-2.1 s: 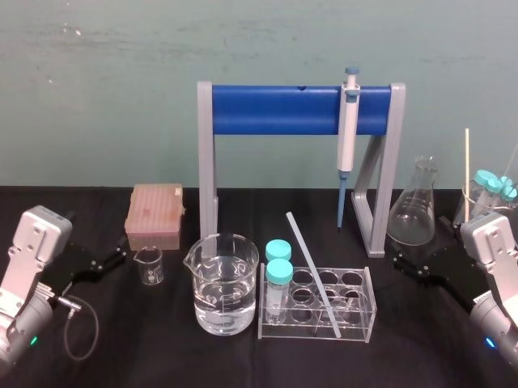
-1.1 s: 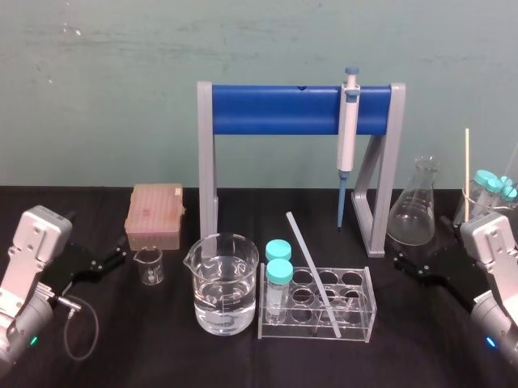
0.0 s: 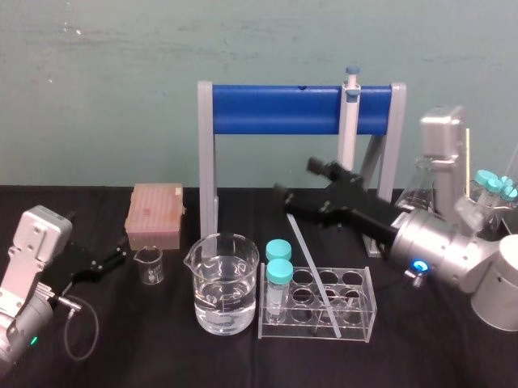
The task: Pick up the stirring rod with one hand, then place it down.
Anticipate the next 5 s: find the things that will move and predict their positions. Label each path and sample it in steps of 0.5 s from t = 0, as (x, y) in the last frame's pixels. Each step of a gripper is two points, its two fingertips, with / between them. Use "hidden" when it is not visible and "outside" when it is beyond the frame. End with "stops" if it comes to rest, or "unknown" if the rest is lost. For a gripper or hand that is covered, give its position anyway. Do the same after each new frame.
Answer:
white stirring rod: (314, 275) (314, 275) (314, 275) (314, 275) (314, 275) (315, 269) (318, 242) (326, 209) (355, 150) (360, 150) (360, 153)
robot's right gripper: (270, 190)/(303, 166) (261, 235)/(292, 209) (262, 245)/(293, 219) (264, 242)/(290, 219) (272, 235)/(284, 225) (279, 232)/(282, 229) (285, 203)/(288, 200) (307, 156)/(310, 154) (344, 91)/(347, 88) (347, 91)/(351, 89) (347, 95)/(350, 92)

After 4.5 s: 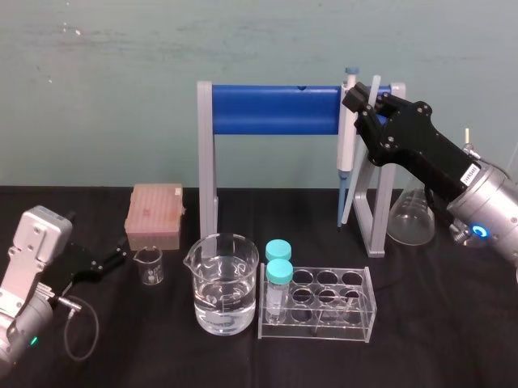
white stirring rod: (360, 150) (360, 153) (359, 157) (357, 162) (358, 166) (357, 169) (356, 175) (355, 178) (349, 196) (340, 226) (333, 242)
robot's right gripper: (347, 91)/(351, 89) (347, 95)/(350, 92) (344, 99)/(348, 97) (343, 105)/(346, 102) (343, 109)/(346, 106) (342, 112)/(345, 109) (340, 118)/(343, 116) (338, 123)/(341, 120) (330, 143)/(333, 140) (319, 175)/(322, 172) (311, 195)/(313, 192)

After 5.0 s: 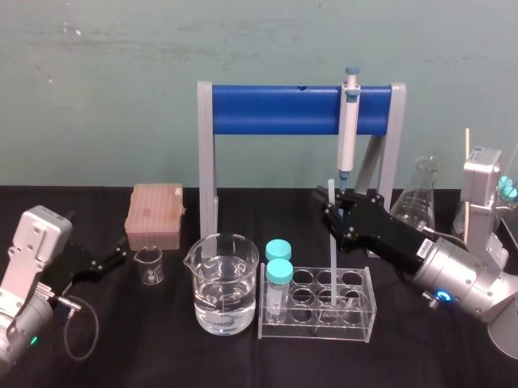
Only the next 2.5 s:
white stirring rod: (333, 242) (330, 259) (329, 269) (325, 270) (321, 271) (317, 272)
robot's right gripper: (311, 195)/(313, 192) (308, 213)/(311, 210) (306, 222)/(309, 220) (306, 222)/(309, 220) (297, 226)/(313, 213) (327, 195)/(361, 176)

